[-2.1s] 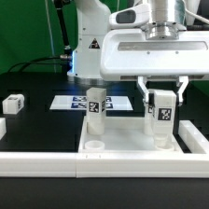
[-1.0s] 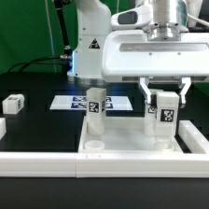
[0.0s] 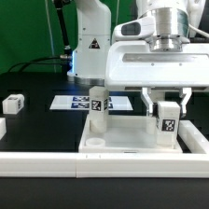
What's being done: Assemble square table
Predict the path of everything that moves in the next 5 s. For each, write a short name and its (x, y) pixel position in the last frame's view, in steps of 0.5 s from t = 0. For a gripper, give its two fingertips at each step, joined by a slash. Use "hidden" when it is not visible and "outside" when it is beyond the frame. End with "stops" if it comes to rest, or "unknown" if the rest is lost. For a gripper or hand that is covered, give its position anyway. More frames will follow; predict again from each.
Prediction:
white table leg: (168, 126) (160, 127) (160, 127) (160, 127) (160, 127) (160, 127) (160, 127) (163, 128) (166, 128) (172, 129) (176, 129)
white square tabletop: (130, 136) (124, 136) (124, 136) (124, 136) (124, 136) (124, 136) (124, 136) (127, 136) (130, 137) (135, 138) (138, 138)
white table leg: (99, 109) (97, 109) (97, 109) (97, 109) (97, 109) (97, 109) (97, 109) (97, 110) (97, 111) (101, 111) (103, 111)
white table leg: (155, 111) (154, 111) (154, 111) (154, 111) (154, 111) (154, 111) (154, 111) (154, 112) (155, 112) (158, 112) (160, 112)
gripper: (158, 115)/(176, 116) (148, 116)/(171, 117) (139, 116)/(179, 117) (139, 116)/(179, 117) (141, 115)/(183, 114) (142, 115)/(184, 112) (135, 121)/(177, 118) (146, 120)/(166, 119) (149, 119)/(167, 122) (161, 119)/(168, 125) (163, 118)/(170, 127)

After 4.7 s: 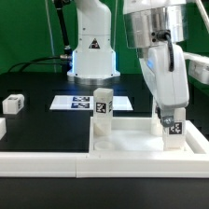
white table leg: (175, 129) (176, 129) (179, 129) (182, 129) (184, 128) (185, 126) (186, 127) (186, 128) stops
white square tabletop: (138, 138) (138, 138) (141, 138) (145, 138) (147, 137) (147, 136) (148, 137) stops
white table leg: (103, 111) (103, 111) (106, 111) (109, 111) (112, 111) stops
white table leg: (160, 112) (160, 112) (163, 112) (166, 112) (169, 112) (168, 111) (169, 111) stops
gripper: (164, 119)/(167, 124) (163, 118)/(186, 127) (159, 118)/(197, 124) (172, 118)/(201, 121) (178, 118)/(195, 122) (185, 115)/(191, 121) (188, 115)/(193, 122) (181, 117)/outside (175, 120)/outside (181, 123)/(207, 125) (181, 123)/(197, 127)

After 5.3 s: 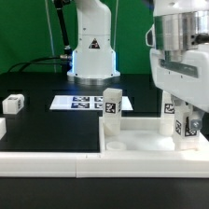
white table leg: (186, 129) (187, 129) (187, 130) (188, 130) (188, 130) (185, 129) (185, 128) (177, 129) (174, 129) stops
white square tabletop: (148, 138) (148, 138) (148, 138) (148, 138) (148, 138) (148, 137) (147, 135) (142, 132) (140, 135) stops
white table leg: (112, 112) (112, 112) (112, 112) (112, 112) (112, 112) (112, 111) (111, 108) (111, 103) (110, 108) stops
white table leg: (169, 112) (169, 112) (169, 112) (169, 112) (169, 112) (169, 111) (169, 108) (169, 105) (167, 110) stops
gripper: (184, 122)/(193, 127) (190, 121)/(192, 129) (178, 123)/(201, 133) (169, 126)/(206, 131) (172, 126)/(205, 128) (179, 126)/(194, 129) (185, 124)/(190, 130) (182, 125)/(178, 132) (180, 125)/(175, 132) (184, 110)/(176, 123) (183, 87)/(175, 96)

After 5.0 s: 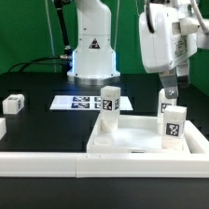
gripper: (183, 87)/(175, 96) (183, 88)/(175, 96) (168, 81)/(164, 87) (140, 73)/(152, 73) (120, 79)/(145, 78) (62, 67)/(93, 64) (47, 62)/(79, 59) (25, 80)/(55, 77) outside/(24, 90) outside/(23, 93) outside/(17, 98)

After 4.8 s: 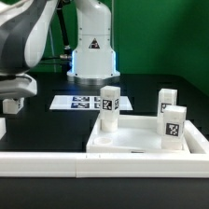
white table leg: (14, 104) (16, 103) (15, 102) (14, 102) (13, 102) (14, 96) (15, 83) (9, 69) (6, 67) (3, 65) (49, 73)
gripper: outside/(15, 98) outside/(19, 100) outside/(20, 100) outside/(22, 102) (3, 103)/(14, 102) (2, 103)/(14, 102) (5, 80)/(18, 78) outside/(9, 72) outside/(5, 58) outside/(2, 53) (46, 59)/(64, 60)

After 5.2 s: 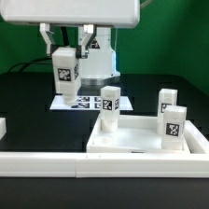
white table leg: (67, 76) (67, 82) (98, 94) (99, 106) (104, 112) (103, 120) (101, 122) (100, 122) (98, 122) stops
gripper: (55, 57)/(74, 58) (62, 64)/(81, 65) (90, 75)/(108, 76) (91, 86)/(110, 88) (96, 92)/(114, 93) (96, 100)/(114, 102) (96, 103)/(114, 105) (85, 101)/(125, 106) (85, 101)/(125, 106) (73, 83)/(115, 85) (77, 89)/(118, 91)

